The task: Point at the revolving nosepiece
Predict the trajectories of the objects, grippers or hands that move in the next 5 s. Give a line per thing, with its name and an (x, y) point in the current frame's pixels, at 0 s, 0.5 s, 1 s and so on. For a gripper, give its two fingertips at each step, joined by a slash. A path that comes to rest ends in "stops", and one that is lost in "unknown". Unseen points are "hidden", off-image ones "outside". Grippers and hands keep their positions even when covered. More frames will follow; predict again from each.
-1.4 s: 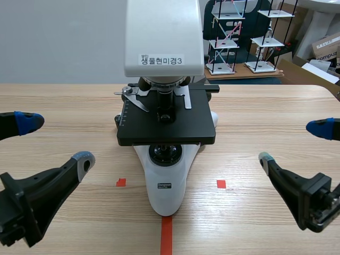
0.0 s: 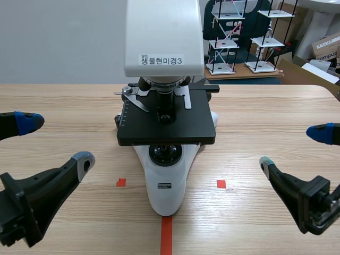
robot's right gripper: (273, 159)/(318, 131) (273, 159)/(318, 131) (273, 159)/(318, 131) (297, 111)/(297, 111) (270, 62)/(270, 62) (249, 54)/(249, 54) (238, 59)/(238, 59) stops

